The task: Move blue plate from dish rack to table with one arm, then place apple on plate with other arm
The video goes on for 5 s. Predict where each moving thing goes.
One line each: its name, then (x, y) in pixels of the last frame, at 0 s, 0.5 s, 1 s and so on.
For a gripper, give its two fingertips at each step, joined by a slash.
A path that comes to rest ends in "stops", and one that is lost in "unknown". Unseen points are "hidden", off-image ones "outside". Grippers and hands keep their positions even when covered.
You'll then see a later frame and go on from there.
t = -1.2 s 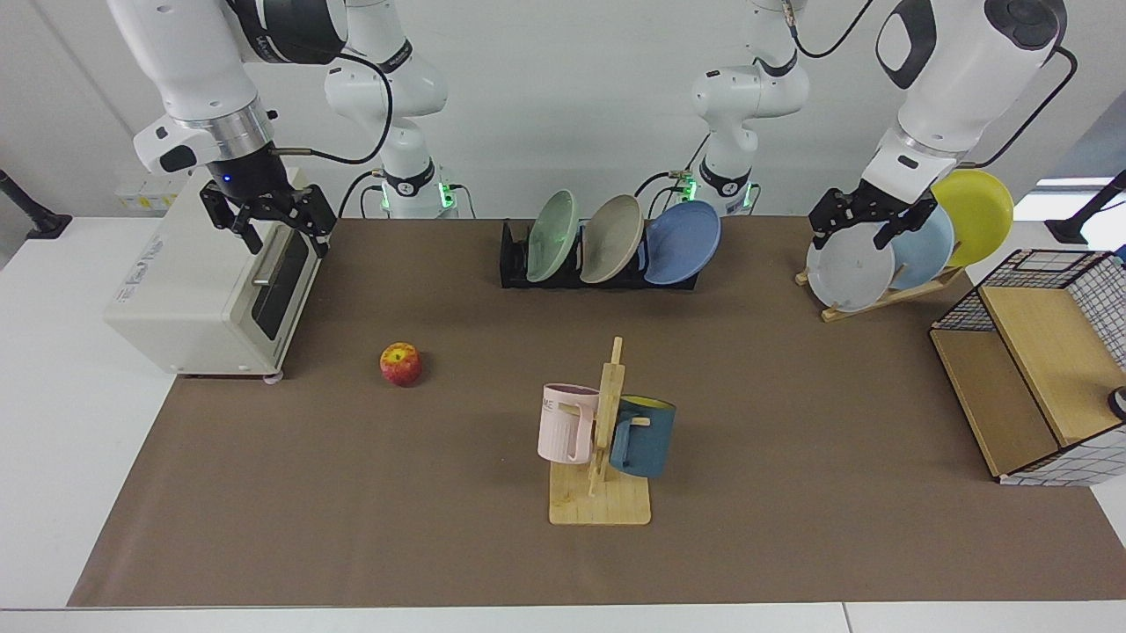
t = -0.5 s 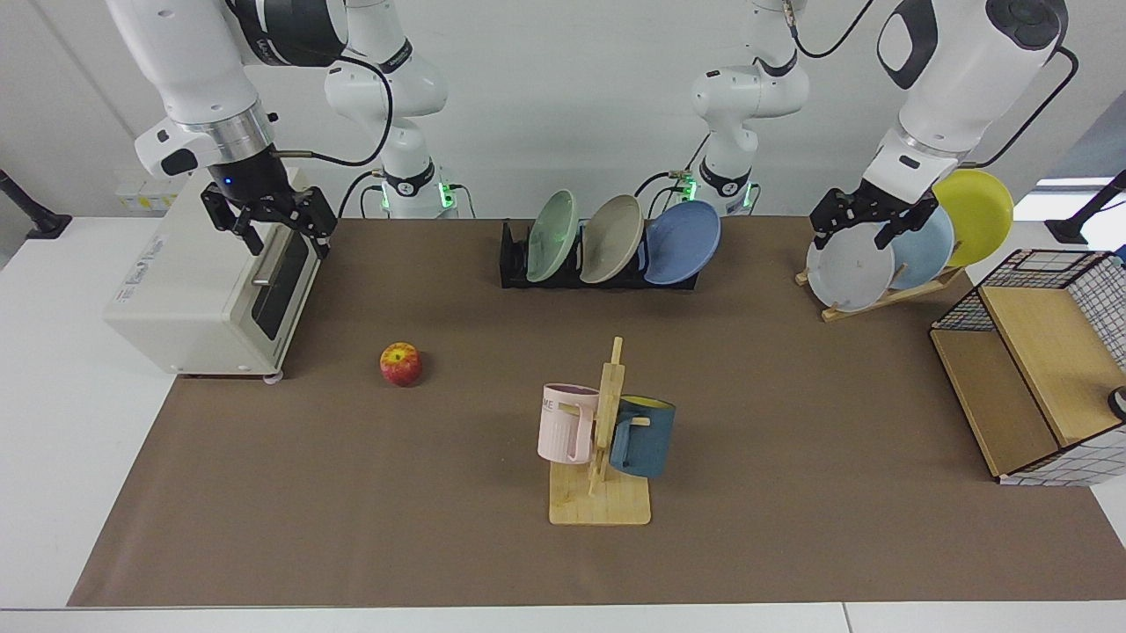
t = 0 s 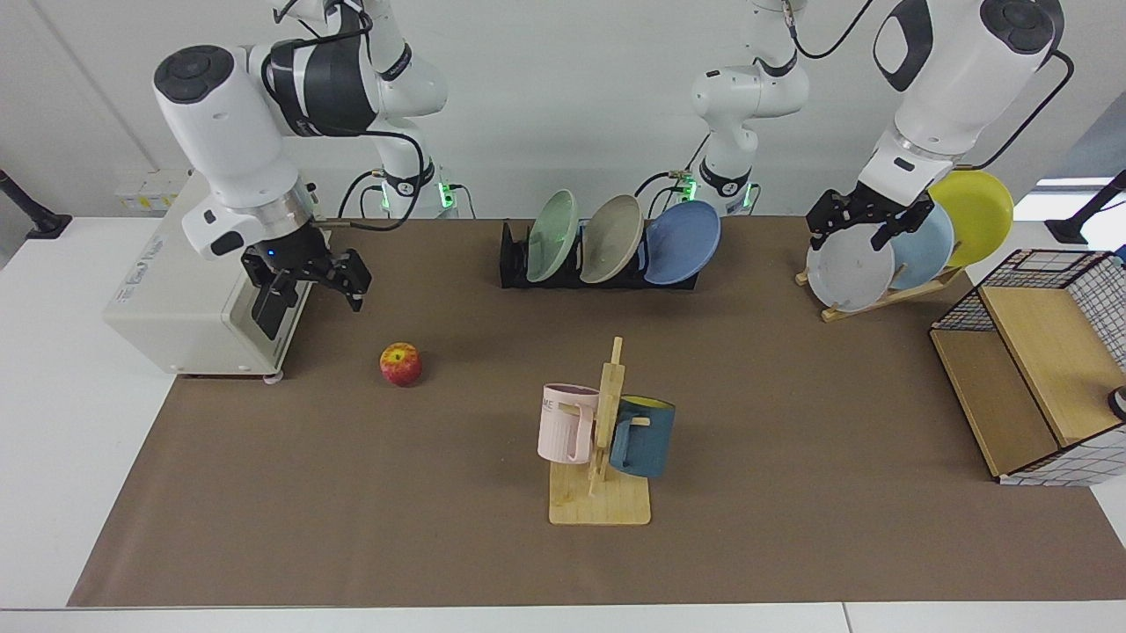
red apple: (401, 364) (401, 364) (401, 364) (401, 364) (401, 364) (394, 363) (389, 361) (372, 322) (365, 302) (370, 306) (415, 304)
blue plate: (679, 243) (679, 243) (679, 243) (679, 243) (679, 244) (699, 251) (711, 256) (654, 313) (602, 346) (590, 347) (590, 348)
robot's left gripper: (807, 246)/(863, 245) (715, 224)/(765, 215) (688, 240)/(733, 229) (692, 241)/(729, 233) (715, 241)/(722, 239) (739, 234)/(744, 233) (749, 294)/(753, 293) (646, 338)/(650, 337) (630, 337)/(633, 336) (629, 332)/(636, 330) (631, 332)/(671, 324)
robot's right gripper: (316, 325)/(374, 330) (354, 363)/(406, 367) (373, 366)/(423, 369) (375, 366)/(423, 369) (383, 372)/(424, 375) (382, 372)/(418, 374) (355, 331)/(398, 333) (349, 311)/(393, 314) (359, 314)/(402, 316) stops

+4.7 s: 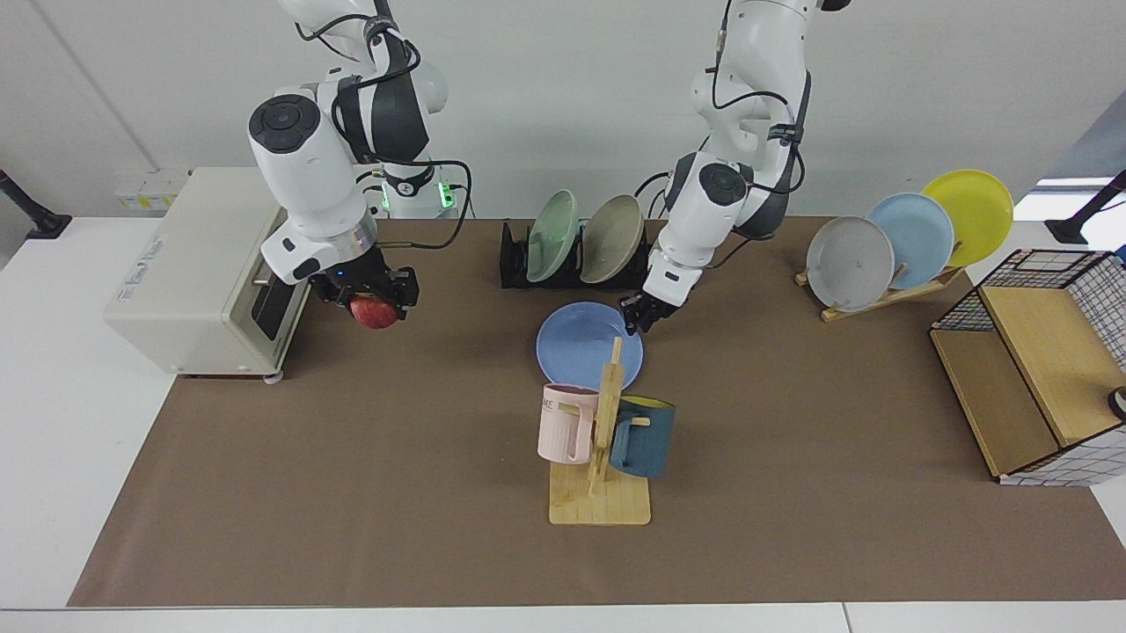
red apple: (373, 308) (442, 301) (518, 297) (560, 311) (586, 335) stops
robot's left gripper: (628, 335)/(648, 331) (649, 328)/(692, 318) (733, 281)/(783, 274) (800, 248)/(852, 244) (832, 247)/(886, 243) stops
robot's right gripper: (361, 316)/(404, 318) (399, 311)/(441, 313) (506, 305)/(545, 309) (560, 330)/(596, 334) (569, 342)/(603, 346) (559, 330)/(606, 338) (456, 339)/(512, 343) (301, 321)/(363, 317) (295, 283)/(356, 279) (300, 275)/(360, 274) (306, 274)/(365, 275)

